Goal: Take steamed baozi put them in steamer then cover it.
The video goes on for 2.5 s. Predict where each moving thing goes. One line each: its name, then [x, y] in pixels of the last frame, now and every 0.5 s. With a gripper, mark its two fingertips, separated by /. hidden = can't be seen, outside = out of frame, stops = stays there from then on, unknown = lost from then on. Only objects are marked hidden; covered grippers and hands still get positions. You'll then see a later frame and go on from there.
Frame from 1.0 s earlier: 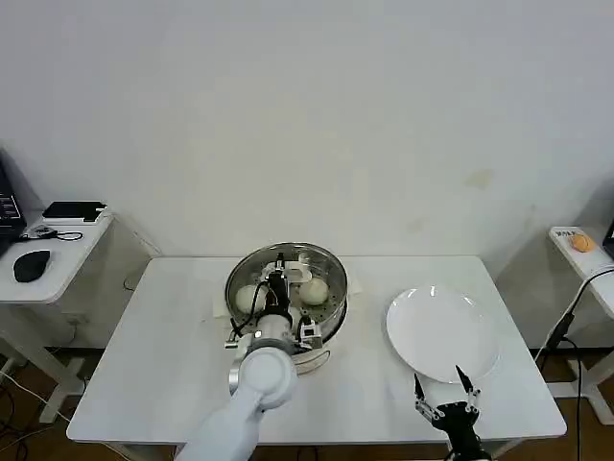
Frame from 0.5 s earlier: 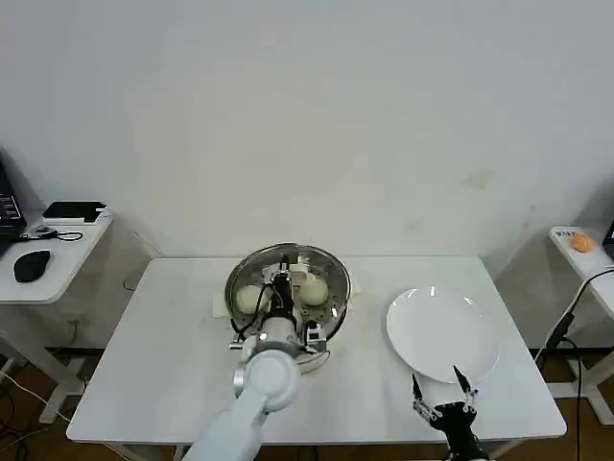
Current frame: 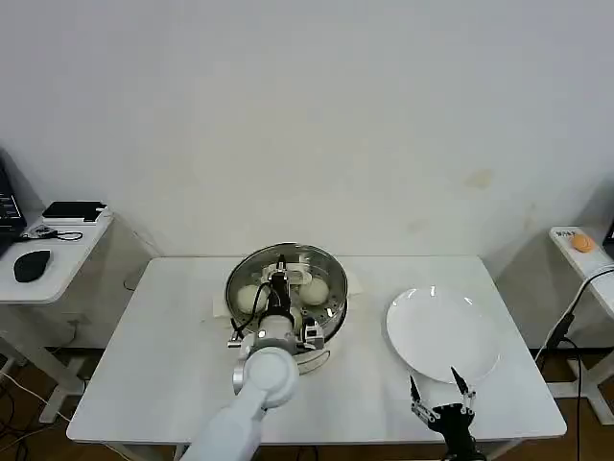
robot's left gripper: [289, 259]/[289, 259] [290, 256]/[290, 259] [286, 248]/[291, 272] [283, 257]/[290, 282] [241, 263]/[264, 286] [161, 314]/[199, 321]
robot's right gripper: [414, 372]/[449, 365] [413, 373]/[448, 366] [410, 374]/[444, 367] [409, 376]/[443, 369] [408, 377]/[442, 370] [402, 380]/[436, 372]

